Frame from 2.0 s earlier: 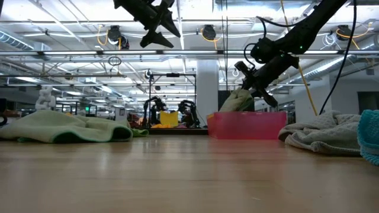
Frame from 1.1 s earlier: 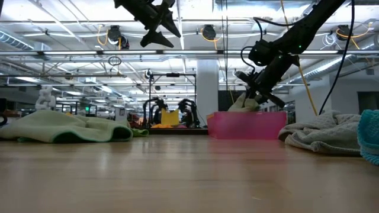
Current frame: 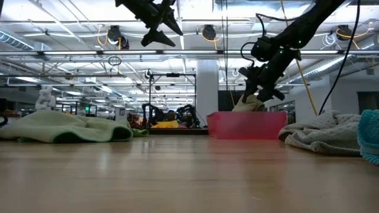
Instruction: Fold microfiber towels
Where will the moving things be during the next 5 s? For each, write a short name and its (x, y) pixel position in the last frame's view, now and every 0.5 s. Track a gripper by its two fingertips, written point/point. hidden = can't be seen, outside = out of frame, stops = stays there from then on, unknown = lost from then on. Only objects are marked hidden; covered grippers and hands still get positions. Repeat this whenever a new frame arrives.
beige microfiber towel: (248, 111) (235, 106) (220, 100) (229, 109) (232, 110) (232, 112) (233, 115) (235, 117) (237, 118) hidden hidden
robot's left gripper: (175, 46)/(182, 35) (176, 45)/(183, 34) (180, 40)/(186, 29) (198, 51)/(205, 42) (200, 55)/(207, 46) (209, 68)/(217, 59) (198, 66)/(206, 58) (186, 64)/(195, 57) (186, 63)/(194, 56) (185, 59)/(192, 51) (180, 59)/(188, 51)
robot's right gripper: (242, 102)/(249, 106) (230, 92)/(231, 93) (230, 94)/(230, 94) (240, 107)/(241, 107) (243, 108)/(249, 111) (243, 102)/(258, 109) (227, 90)/(234, 96) (235, 118)/(235, 118) (238, 123)/(238, 123) (238, 109)/(238, 109) (222, 121)/(222, 121)

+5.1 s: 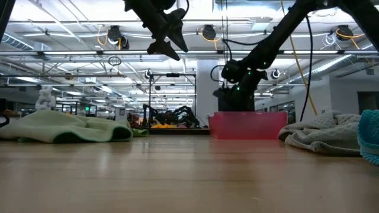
pale towel with green trim: (64, 128) (64, 128) (64, 128) (64, 128) (64, 128) (64, 128) (64, 128) (64, 128) (64, 128) (78, 119) (102, 105)
robot's left gripper: (180, 60)/(187, 52) (180, 59)/(187, 50) (174, 55)/(180, 46) (164, 57)/(170, 48) (161, 56)/(167, 48) (158, 58)/(163, 50) (134, 73)/(140, 66) (100, 90)/(97, 83) (110, 100)/(105, 95) (123, 133)/(124, 139) (140, 95)/(141, 95)
robot's right gripper: (223, 126)/(223, 126) (225, 127)/(225, 127) (246, 112)/(246, 112) (250, 127)/(250, 127) (220, 112)/(220, 112) (219, 131)/(219, 131) (217, 91)/(217, 91) (228, 59)/(228, 59) (236, 43)/(236, 44) (247, 30)/(250, 36) (248, 25)/(250, 31)

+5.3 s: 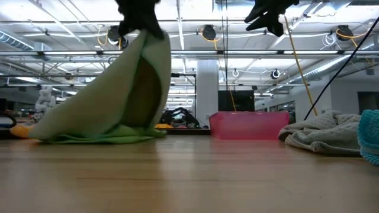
pale towel with green trim: (116, 96) (127, 73) (137, 49) (146, 34) (185, 47) (230, 55) (214, 66) (206, 73) (195, 75) (193, 77) (191, 78)
bright green towel: (109, 134) (119, 135) (129, 135) (137, 135) (137, 135) (137, 135) (125, 134) (110, 134) stops
robot's left gripper: (161, 40)/(161, 39) outside outside outside (118, 13)/(120, 0) (138, 86)/(140, 77) (104, 144)/(106, 143) (121, 79)/(123, 77) (157, 24)/(165, 9) (176, 25)/(192, 18) (163, 47)/(176, 46)
robot's right gripper: (244, 22)/(246, 29) (206, 10)/(208, 25) (172, 7)/(179, 21) (170, 14)/(172, 18) outside outside outside outside (198, 1)/(198, 1) (193, 12)/(193, 12) (189, 12)/(189, 12)

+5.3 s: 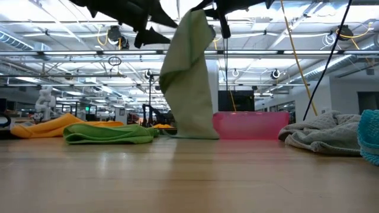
pale towel with green trim: (189, 79) (190, 82) (191, 79) (192, 75) (190, 74) (183, 70) (179, 68) (187, 75) (187, 76) (186, 77) (183, 87)
robot's left gripper: (172, 42)/(178, 27) (160, 45)/(163, 38) (184, 38)/(193, 51) (184, 39)/(194, 54) (185, 47)/(197, 61) (174, 30)/(187, 39) (168, 27)/(172, 26) (176, 26)/(177, 23) (175, 26)/(177, 22) (177, 13)/(177, 12) (173, 21)/(173, 20)
robot's right gripper: (190, 14)/(190, 14) (194, 21)/(194, 21) (194, 12)/(194, 12) (195, 11)/(195, 12) (195, 11)/(195, 11) (194, 16)/(195, 16) (192, 12)/(192, 12) (191, 6)/(191, 6) (192, 8)/(192, 8) outside (215, 30)/(221, 47)

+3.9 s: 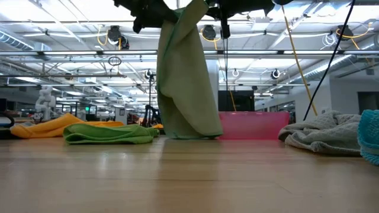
pale towel with green trim: (188, 76) (186, 77) (184, 82) (181, 90) (180, 90) (180, 90) (179, 90) (177, 91) (174, 91) (175, 80) (177, 83)
robot's left gripper: (175, 27)/(178, 21) (177, 16)/(177, 16) (172, 24)/(172, 23) (172, 21)/(172, 20) (172, 17)/(172, 16) (172, 17)/(172, 17) (172, 19)/(172, 18) (170, 21)/(170, 21) (157, 29)/(157, 26) (133, 53)/(128, 43) (117, 54)/(105, 30)
robot's right gripper: (192, 9)/(192, 9) outside (208, 22)/(213, 37) (219, 20)/(220, 39) (210, 47)/(218, 61) (185, 83)/(202, 89) (191, 111)/(208, 113) (191, 122)/(198, 123) (208, 100)/(208, 100) (249, 17)/(249, 17) outside

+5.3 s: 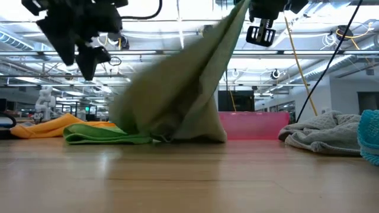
pale towel with green trim: (182, 93) (194, 108) (195, 95) (195, 83) (203, 73) (213, 67) (217, 73) (221, 74) (220, 73) stops
robot's left gripper: (89, 82)/(71, 67) (122, 67)/(118, 54) (174, 79)/(187, 61) (177, 65)/(195, 57) (144, 28)/(155, 19) (169, 0)/outside (175, 47)/(188, 41) (185, 47)/(197, 36) (180, 70)/(196, 67) (184, 78)/(190, 76) (184, 81)/(193, 79)
robot's right gripper: outside (241, 11)/(241, 11) (211, 26)/(211, 26) outside outside outside outside outside outside outside outside

